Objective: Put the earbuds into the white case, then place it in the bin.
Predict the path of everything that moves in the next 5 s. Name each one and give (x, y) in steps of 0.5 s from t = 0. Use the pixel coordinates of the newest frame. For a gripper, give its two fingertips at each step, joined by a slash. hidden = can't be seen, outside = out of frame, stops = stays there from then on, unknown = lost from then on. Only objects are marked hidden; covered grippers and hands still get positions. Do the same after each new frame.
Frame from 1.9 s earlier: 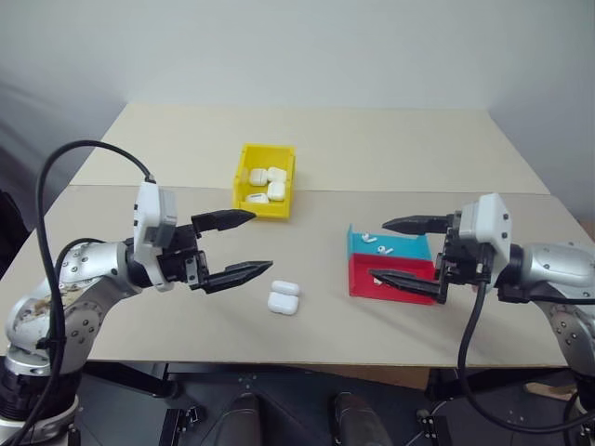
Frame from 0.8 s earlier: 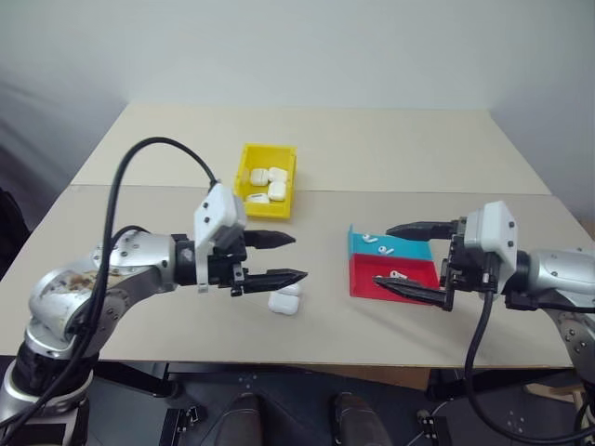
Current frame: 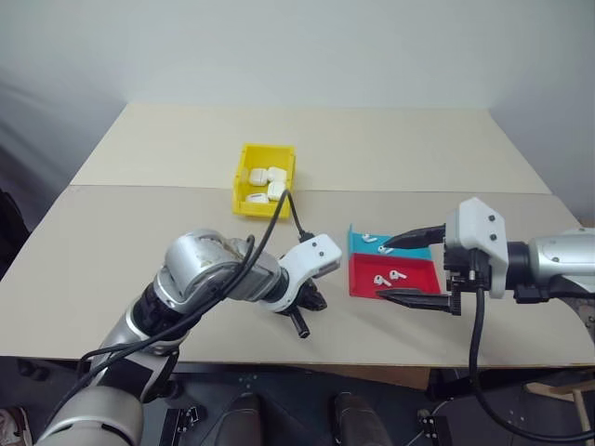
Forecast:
white earbud case: hidden hidden (258, 276) (258, 276) (258, 276) (258, 276) (258, 276) (258, 275) (279, 243) (300, 211) (314, 202)
left gripper: (319, 297)/(325, 307) (283, 290)/(288, 298) (266, 290)/(270, 300) (248, 256)/(258, 288) (244, 255)/(255, 289) (249, 264)/(261, 298) (253, 266)/(266, 296) (249, 269)/(264, 293) (276, 233)/(291, 264) (303, 197)/(318, 235) (321, 187)/(334, 229)
right gripper: (382, 245)/(375, 293) (381, 249)/(374, 297) (380, 251)/(372, 300) (375, 249)/(367, 297) (374, 246)/(365, 293) (374, 243)/(365, 291) (373, 244)/(364, 292) (372, 243)/(363, 292) (383, 240)/(371, 286) (394, 237)/(380, 279) (393, 252)/(382, 281)

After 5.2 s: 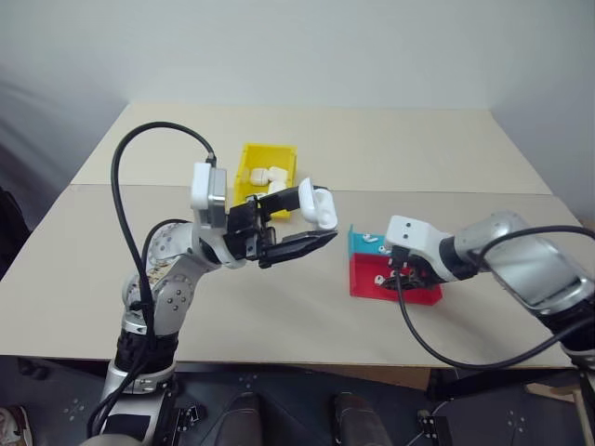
white earbud case: (318, 205) (320, 215) (318, 221) (314, 213) (315, 207) (316, 202) (314, 203) (313, 202) (307, 191) (307, 193) (313, 209)
white earbud: (381, 281) (381, 281) hidden (374, 196) (358, 161) (326, 177) (316, 186) (317, 192) (308, 181) (308, 184) (315, 200)
left gripper: (326, 190)/(338, 232) (329, 198)/(339, 243) (327, 204)/(337, 249) (324, 196)/(334, 241) (324, 190)/(334, 235) (323, 187)/(335, 230) (321, 188)/(335, 230) (319, 187)/(333, 229) (309, 176)/(328, 211) (308, 179)/(329, 211) (317, 194)/(336, 230)
right gripper: (389, 263)/(382, 284) (380, 269)/(379, 287) (379, 275)/(379, 283) (371, 188)/(367, 198) (355, 150)/(347, 162) (325, 167)/(316, 180) (316, 172)/(306, 187) (327, 172)/(313, 198) (357, 173)/(341, 201) (378, 195)/(366, 218) (384, 228)/(381, 243)

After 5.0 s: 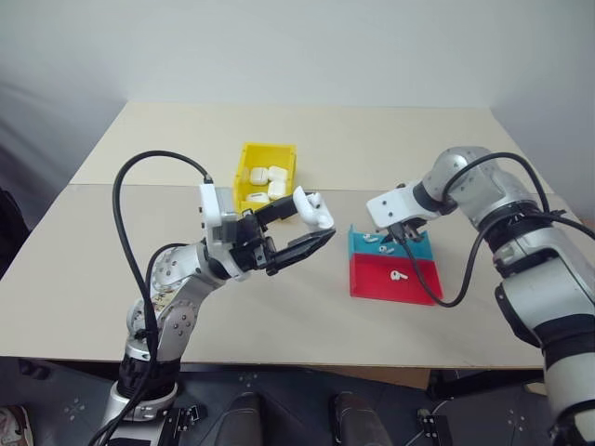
white earbud case: (313, 209) (314, 213) (311, 216) (315, 215) (315, 215) (321, 214) (322, 213) (326, 212) (335, 210) (336, 206) (347, 216)
white earbud: (315, 200) (315, 203) (313, 206) (318, 203) (321, 204) (327, 205) (329, 205) (332, 204) (339, 201) (340, 198) (354, 208)
white earbud: (384, 250) (384, 250) (384, 250) (382, 242) (382, 184) (353, 180) (331, 212) (335, 215) (344, 218) (345, 216) (356, 225)
left gripper: (317, 194)/(336, 230) (318, 197)/(337, 235) (316, 201)/(334, 239) (321, 198)/(337, 240) (324, 197)/(335, 244) (330, 198)/(340, 242) (331, 198)/(341, 241) (334, 197)/(344, 240) (342, 195)/(352, 237) (343, 191)/(354, 235) (356, 201)/(365, 246)
right gripper: (384, 228)/(381, 243) (382, 239)/(382, 253) (381, 245)/(382, 253) (380, 237)/(381, 244) (383, 177)/(377, 190) (356, 168)/(348, 184) (334, 201)/(325, 217) (336, 205)/(328, 224) (341, 206)/(337, 235) (351, 202)/(350, 237) (361, 172)/(359, 190)

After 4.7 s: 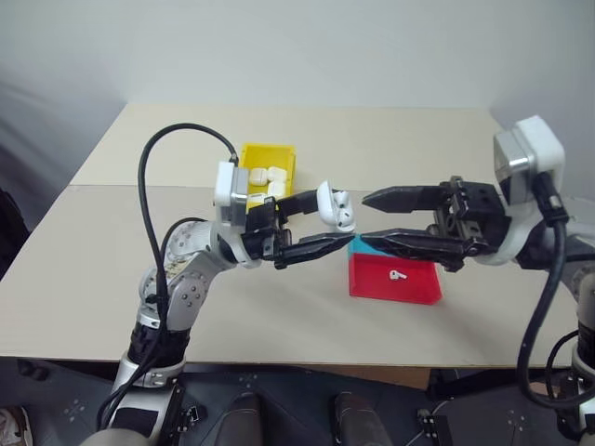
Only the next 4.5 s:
white earbud case: (336, 207) (355, 222) (351, 219) (346, 216) (350, 221) (349, 210) (291, 167) (256, 156) (265, 173) (273, 191)
white earbud: (341, 199) (363, 214) (357, 211) (351, 208) (356, 212) hidden hidden hidden hidden hidden
white earbud: (345, 216) (363, 231) (359, 228) (354, 225) (357, 229) hidden hidden hidden hidden hidden
left gripper: (344, 192)/(356, 236) (363, 207)/(371, 253) (358, 204)/(367, 248) (352, 202)/(363, 243) (356, 206)/(364, 248) (350, 194)/(364, 233) (283, 162)/(308, 176) (238, 154)/(269, 157) (235, 164)/(268, 174) (232, 173)/(268, 192)
right gripper: (362, 201)/(360, 237) (360, 153)/(359, 158) (357, 176)/(358, 181) (355, 199)/(357, 203) (318, 198)/(321, 203) (320, 172)/(321, 176) (352, 159)/(353, 163) (362, 183)/(363, 187) (356, 192)/(357, 196) (350, 201)/(351, 204)

